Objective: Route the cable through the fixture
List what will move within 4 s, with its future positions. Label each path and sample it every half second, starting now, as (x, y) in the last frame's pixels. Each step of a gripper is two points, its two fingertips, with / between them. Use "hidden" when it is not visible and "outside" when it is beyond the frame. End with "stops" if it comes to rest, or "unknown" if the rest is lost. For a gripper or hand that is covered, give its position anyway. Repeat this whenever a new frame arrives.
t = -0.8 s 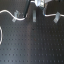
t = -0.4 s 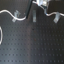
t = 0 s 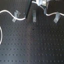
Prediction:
white cable: (28, 12) (28, 11) (29, 10) (30, 11) (32, 11) (32, 11) (32, 10) (30, 10) (29, 10)
robot gripper: (45, 14)/(46, 13) (47, 7)/(48, 6) (49, 3)/(50, 2) outside outside outside (59, 5)/(60, 5) (55, 8)/(56, 8) (53, 10)/(54, 9)

